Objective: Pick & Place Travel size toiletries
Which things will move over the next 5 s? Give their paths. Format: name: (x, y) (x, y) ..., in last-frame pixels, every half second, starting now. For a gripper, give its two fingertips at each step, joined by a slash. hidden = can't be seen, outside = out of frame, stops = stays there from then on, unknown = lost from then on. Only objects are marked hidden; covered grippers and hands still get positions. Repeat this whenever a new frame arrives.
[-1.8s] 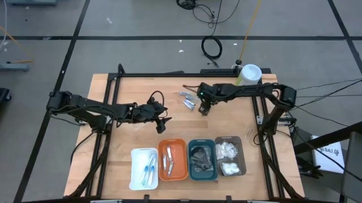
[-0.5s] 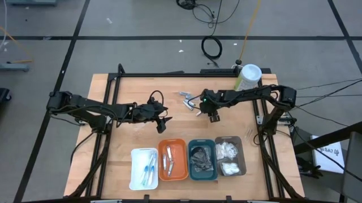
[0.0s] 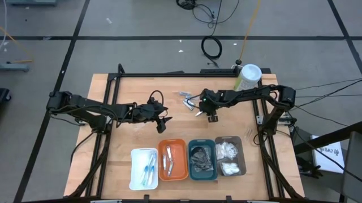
small silver toothpaste tube: (200, 113) (199, 113) (199, 115) (202, 113) (191, 108) (190, 113) (191, 114) (191, 114) (190, 113) (182, 132) (171, 156)
robot's left gripper: (169, 109)/(172, 117) (169, 109)/(172, 117) (169, 109)/(172, 117) (169, 109)/(172, 117) (173, 106)/(176, 115) (185, 104)/(188, 115) (191, 107)/(193, 118) (192, 109)/(193, 117) (192, 110)/(192, 112) (185, 124)/(185, 125) (175, 155)/(175, 157)
robot's right gripper: (205, 111)/(204, 107) (202, 117)/(201, 111) (207, 117)/(207, 115) (203, 114)/(203, 112) (191, 108)/(190, 106) (191, 115)/(190, 113) (191, 114)/(191, 113) (191, 114)/(191, 113) (191, 114)/(190, 112) (197, 114)/(197, 103) (200, 113)/(200, 103)

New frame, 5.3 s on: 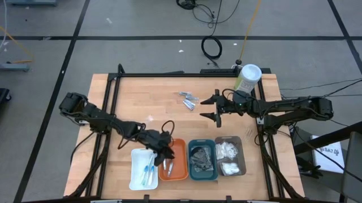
small silver toothpaste tube: (188, 105) (188, 105) (187, 105) (185, 106) (185, 107) (189, 106) (195, 107) (197, 108) stops
robot's left gripper: (175, 155)/(175, 158) (176, 143)/(175, 150) (172, 110)/(173, 120) (172, 107)/(173, 116) (173, 106)/(175, 115) (173, 106)/(175, 115) (182, 103)/(184, 112) (193, 105)/(194, 115) (194, 102)/(196, 112) (197, 103)/(198, 113) (197, 104)/(198, 114)
robot's right gripper: (200, 113)/(200, 103) (197, 108)/(198, 99) (188, 111)/(191, 105) (189, 111)/(190, 106) (191, 110)/(191, 108) (191, 107)/(191, 105) (197, 109)/(197, 107) (198, 111)/(198, 109) stops

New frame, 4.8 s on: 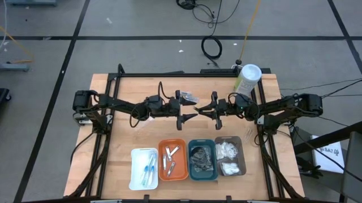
small silver toothpaste tube: (197, 109) (197, 109) (198, 110) (198, 110) (194, 117) (176, 145) (170, 156) (172, 153) stops
robot's left gripper: (197, 104)/(198, 114) (200, 104)/(201, 115) (201, 104)/(201, 114) (201, 109)/(201, 111) (197, 110)/(197, 112) (179, 147)/(178, 148) (173, 150)/(173, 152) (174, 145)/(174, 151) (172, 117)/(172, 124) (167, 109)/(168, 115) (167, 108)/(168, 115)
robot's right gripper: (198, 112)/(198, 110) (198, 112)/(198, 110) (198, 112)/(198, 110) (198, 112)/(198, 110) (202, 113)/(202, 102) (209, 109)/(210, 99) (209, 109)/(210, 99) (209, 109)/(210, 100) (197, 107)/(200, 99) (186, 107)/(188, 98) (188, 107)/(190, 100)

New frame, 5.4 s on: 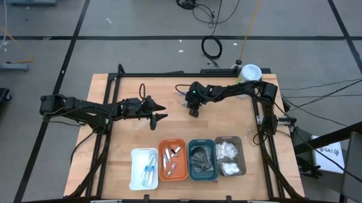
small silver toothpaste tube: (187, 104) (187, 104) (187, 104) (187, 104) (186, 104) (184, 101) (192, 103) (193, 106) (193, 107) (193, 109) (188, 121)
robot's left gripper: (167, 108)/(168, 115) (167, 108)/(168, 115) (167, 108)/(168, 114) (167, 108)/(168, 114) (167, 108)/(168, 114) (166, 108)/(168, 114) (170, 102)/(172, 109) (188, 102)/(189, 110) (199, 106)/(199, 114) (199, 108)/(199, 112) (198, 109)/(198, 111)

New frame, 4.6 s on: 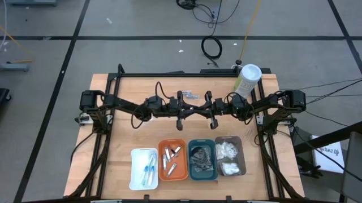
small silver toothpaste tube: (193, 109) (187, 124) (180, 139) (173, 152) (168, 157) stops
robot's left gripper: (199, 110)/(199, 111) (198, 109)/(198, 111) (190, 121)/(190, 122) (181, 149)/(180, 150) (175, 149)/(175, 150) (173, 147)/(174, 152) (176, 140)/(176, 145) (174, 107)/(175, 113) stops
robot's right gripper: (194, 110)/(194, 109) (194, 111)/(193, 105) (206, 107)/(207, 98) (214, 103)/(216, 95) (214, 103)/(216, 94) (214, 103)/(216, 95) (213, 100)/(216, 92) (198, 98)/(202, 90) (191, 99)/(194, 92) (199, 105)/(200, 101) (198, 107)/(199, 106)

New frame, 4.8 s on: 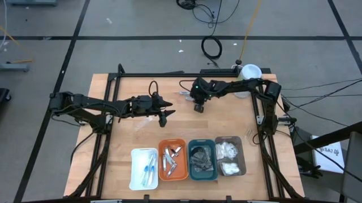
small silver toothpaste tube: (191, 99) (188, 104) (189, 107) (191, 109) stops
robot's left gripper: (173, 104)/(176, 110) (173, 104)/(176, 110) (174, 104)/(176, 110) (182, 112)/(183, 120) (187, 114)/(187, 122) (187, 112)/(187, 120) (187, 113)/(187, 121) (189, 111)/(189, 119) (193, 110)/(193, 118) (193, 106)/(194, 113) (198, 108)/(199, 115)
robot's right gripper: (200, 107)/(200, 106) (192, 105)/(192, 104) (192, 109)/(192, 108) (194, 111)/(194, 110) stops

